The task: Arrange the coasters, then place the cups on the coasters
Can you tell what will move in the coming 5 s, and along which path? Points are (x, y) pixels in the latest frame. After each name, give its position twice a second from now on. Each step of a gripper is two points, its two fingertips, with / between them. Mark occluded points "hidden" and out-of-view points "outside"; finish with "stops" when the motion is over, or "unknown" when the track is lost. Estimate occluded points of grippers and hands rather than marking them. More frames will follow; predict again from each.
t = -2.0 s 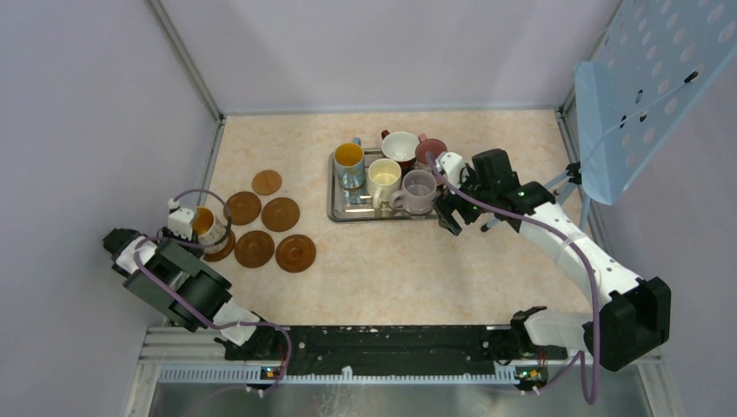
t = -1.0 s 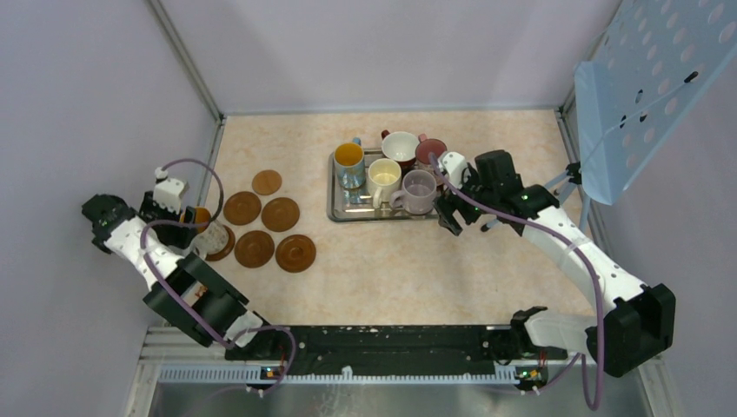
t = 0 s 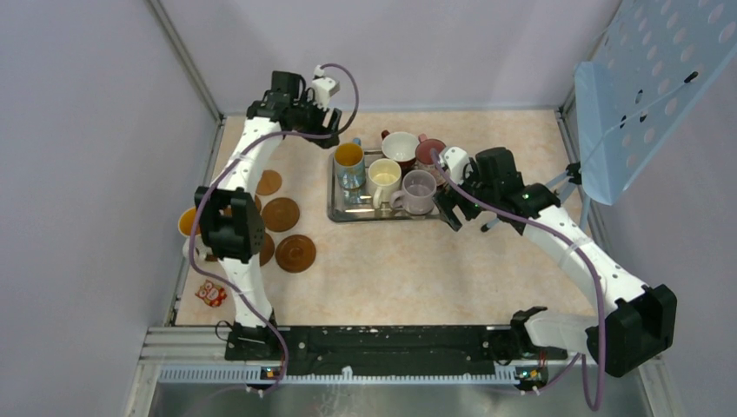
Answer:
blue mug with orange interior: (349, 165) (349, 165) (348, 165) (344, 171) (344, 180) (344, 183) (345, 184) (346, 185) (348, 187) (351, 189) (352, 191)
robot's left gripper: (320, 130)/(339, 142) (347, 124)/(366, 135) (342, 128)/(358, 137) (336, 134)/(349, 141) (336, 151)/(349, 156) (309, 123)/(328, 137) (329, 142)/(324, 166) (345, 148)/(334, 172) (346, 166)/(335, 182) (337, 181)/(334, 192) (335, 193)/(335, 202)

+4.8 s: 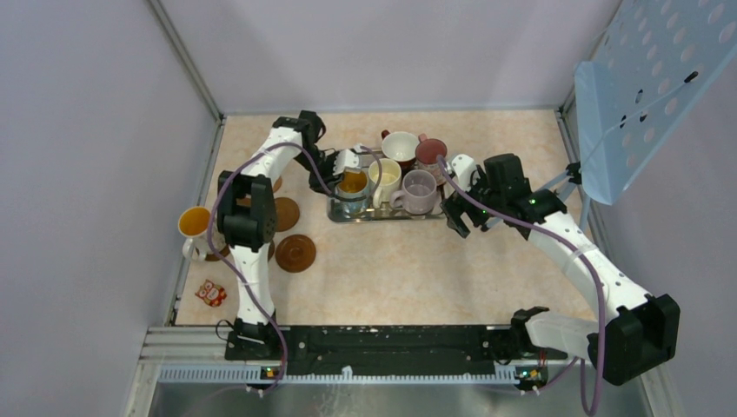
blue mug with orange interior: (351, 191) (354, 190) (354, 191) (322, 166) (265, 160) (247, 171) (243, 182) (239, 179) (236, 183) (236, 188) (236, 191)
robot's left gripper: (336, 189)/(335, 197) (334, 197)/(335, 204) (335, 199)/(336, 203) (317, 188)/(320, 192) (253, 176)/(257, 179) (226, 186)/(230, 189) (225, 198)/(228, 202) (223, 198)/(227, 201) (222, 205)/(227, 207) (221, 210)/(226, 211) (223, 213)/(228, 214)

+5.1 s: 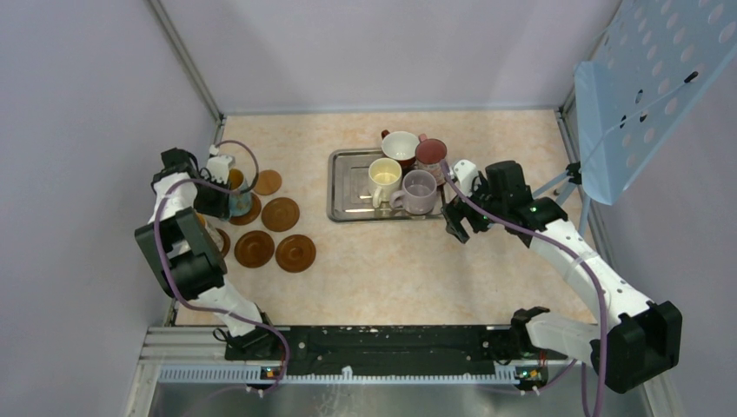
robot's left gripper: (224, 214)/(229, 215) (220, 209)/(233, 212) (212, 199)/(235, 205) (213, 168)/(240, 180) (259, 142)/(278, 154) (277, 173)/(292, 179) (277, 179)/(295, 184) (283, 177)/(299, 181) (287, 171)/(303, 176) (300, 154)/(318, 164) (362, 150)/(376, 166)

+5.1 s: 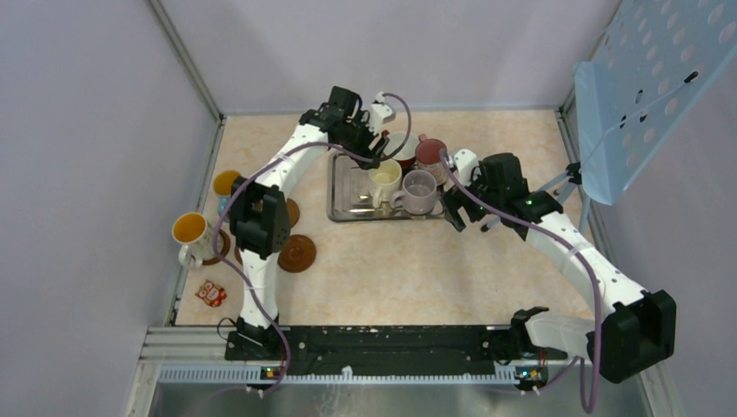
pale yellow mug: (383, 181) (383, 181) (383, 181) (383, 181) (384, 181) (355, 184) (309, 187) (298, 192) (287, 197) (278, 202) (276, 205)
robot's left gripper: (365, 150)/(378, 166) (366, 181)/(380, 195) (364, 186)/(375, 195) (366, 190)/(375, 197) (368, 194)/(371, 197) (344, 191)/(347, 193) (297, 196)/(301, 198) (272, 200)/(276, 202) (263, 211)/(267, 213) (265, 214)/(268, 216) (259, 218)/(268, 224)

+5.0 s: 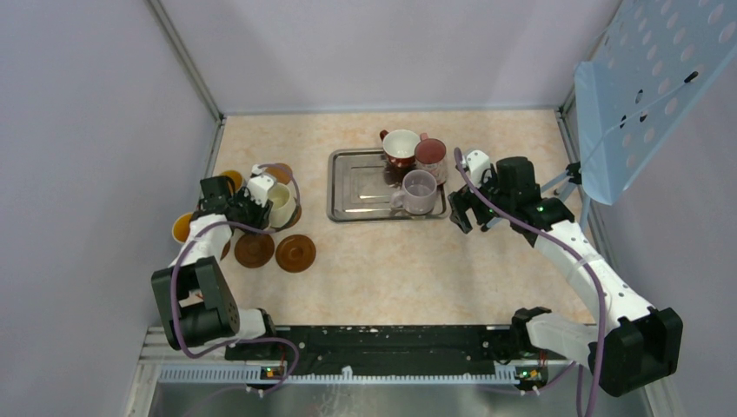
robot's left gripper: (259, 218)/(268, 224) (263, 221)/(270, 225) (257, 213)/(274, 223) (254, 207)/(271, 217) (255, 184)/(274, 200) (298, 233)/(304, 252) (303, 241)/(307, 259) (312, 238)/(317, 257) (346, 184)/(354, 206) (393, 187)/(400, 204) (383, 202)/(385, 206)

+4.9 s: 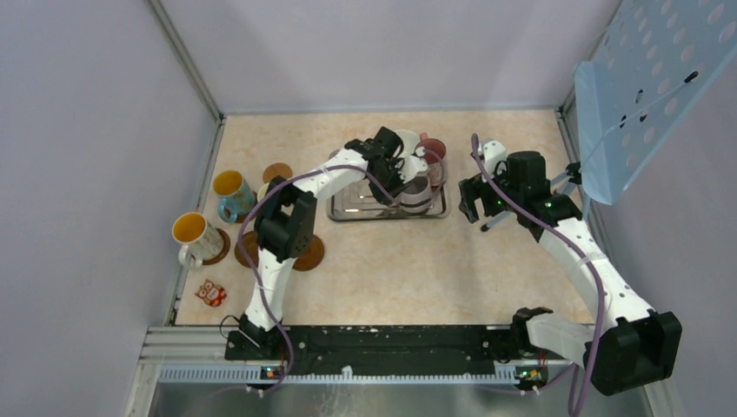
lilac mug: (412, 192) (381, 191) (381, 190) (377, 192) (355, 189) (321, 207) (291, 225) (272, 233) (256, 235) (252, 236) (251, 238)
robot's left gripper: (387, 201)/(389, 204) (353, 200)/(357, 207) (359, 198)/(365, 208) (358, 206)/(361, 209) (335, 204)/(338, 207) (305, 226)/(308, 230) (276, 246)/(279, 250) (244, 257)/(248, 260) (233, 255)/(236, 258) (230, 255)/(234, 258) (226, 255)/(237, 263)

